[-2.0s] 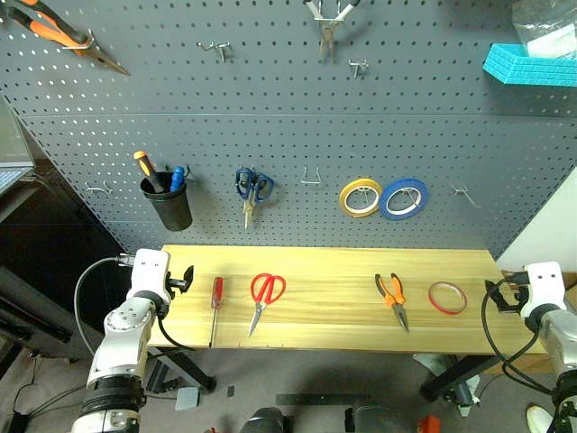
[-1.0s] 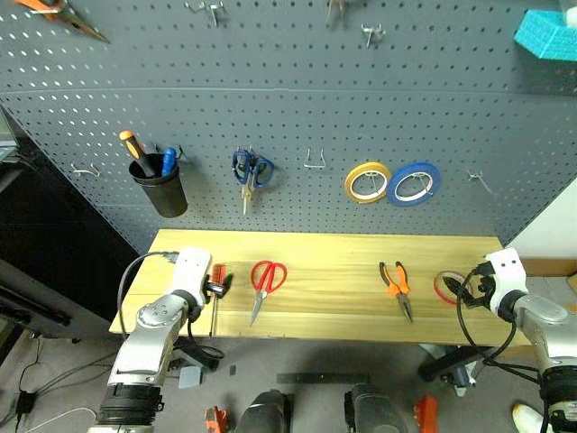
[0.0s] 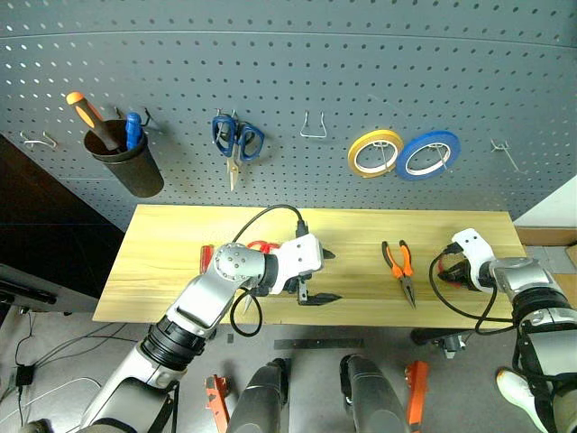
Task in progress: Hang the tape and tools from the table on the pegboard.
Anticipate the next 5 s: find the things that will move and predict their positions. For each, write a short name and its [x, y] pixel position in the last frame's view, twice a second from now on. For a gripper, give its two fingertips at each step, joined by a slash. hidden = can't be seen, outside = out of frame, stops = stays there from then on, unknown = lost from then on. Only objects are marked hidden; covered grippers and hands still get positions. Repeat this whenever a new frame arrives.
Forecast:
red tape roll: [456, 272] [471, 266] [525, 223] [508, 156] [466, 150] [453, 143] [453, 143] [454, 143] [456, 141] [473, 152] [477, 156]
orange-handled small pliers: [401, 270] [400, 269] [392, 263] [389, 259] [389, 259] [380, 255] [376, 254] [371, 252] [353, 233] [260, 56] [272, 66]
red-handled scissors: [260, 268] [261, 268] [253, 270] hidden [250, 271] [243, 272] [242, 273] [241, 273] [239, 272] [249, 265] [252, 264]
red-handled screwdriver: [205, 275] [206, 275] [197, 278] [194, 281] [194, 281] [190, 284] [188, 284] [187, 284] [186, 282] [196, 274] [199, 273]
left gripper: [343, 298]/[335, 256] [357, 299]/[351, 256] [379, 271]/[370, 228] [394, 237]/[378, 196] [364, 218]/[343, 184] [298, 243]/[281, 212] [299, 246]/[282, 215] [286, 245]/[267, 216] [268, 239]/[244, 214] [241, 225]/[206, 207] [268, 200]/[234, 180]
right gripper: [438, 275]/[458, 265] [454, 274]/[463, 268] [501, 241]/[510, 236] [479, 179]/[493, 174] [437, 201]/[479, 192] [361, 259]/[386, 247] [360, 255]/[380, 250] [359, 255]/[375, 251] [347, 243]/[359, 239] [261, 83]/[272, 78] [271, 87]/[283, 82]

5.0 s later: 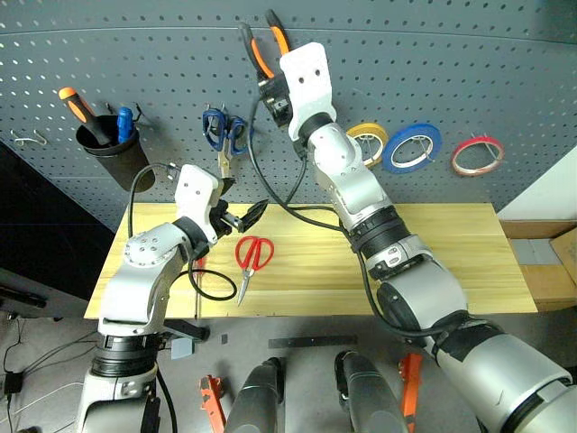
red tape roll: [477, 156] [472, 156] [472, 156] [473, 155] [467, 154] [466, 154] [466, 155] [465, 155] [463, 154] [467, 155] [470, 156]
orange-handled small pliers: [272, 66] [277, 50] [291, 95] [300, 108] [296, 114] [294, 115] [295, 116] [294, 116] [292, 115] [296, 115] [298, 115]
red-handled scissors: [252, 264] [252, 264] [253, 262] [252, 264] [249, 265] [249, 266] [250, 266] [246, 253] [238, 230] [214, 162] [227, 160]
left gripper: [268, 200]/[234, 180] [271, 193]/[238, 173] [273, 198]/[243, 178] [277, 204]/[248, 181] [258, 263]/[226, 249] [253, 279]/[227, 271] [251, 276]/[235, 273] [247, 264]/[236, 262] [242, 246]/[231, 244] [224, 188]/[207, 181] [237, 180]/[223, 175]
right gripper: [271, 87]/[283, 82] [273, 69]/[286, 65] [288, 112]/[299, 108] [290, 164]/[317, 155] [275, 241]/[303, 213] [271, 266]/[297, 233] [273, 268]/[297, 236] [276, 265]/[299, 226] [275, 259]/[297, 212] [276, 229]/[303, 180] [275, 215]/[303, 169]

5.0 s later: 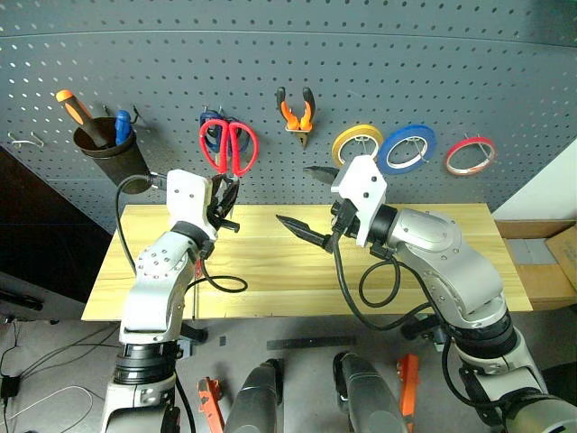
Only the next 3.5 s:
red-handled scissors: [227, 160] [214, 152] stops
red-handled screwdriver: [197, 272] [194, 273] [195, 273] [178, 252] [149, 217] [114, 149] [59, 47] [89, 93]
left gripper: [237, 180]/[223, 175] [242, 237]/[206, 232] [219, 268]/[182, 264] [196, 252]/[167, 249] [162, 219]/[143, 218] [124, 153]/[113, 153] [68, 44]/[56, 47] [100, 44]/[39, 45]
right gripper: [275, 215]/[303, 169] [276, 243]/[303, 205] [263, 265]/[286, 234] [255, 259]/[277, 222] [246, 243]/[271, 197] [234, 226]/[261, 172] [228, 205]/[254, 153] [226, 192]/[255, 141]

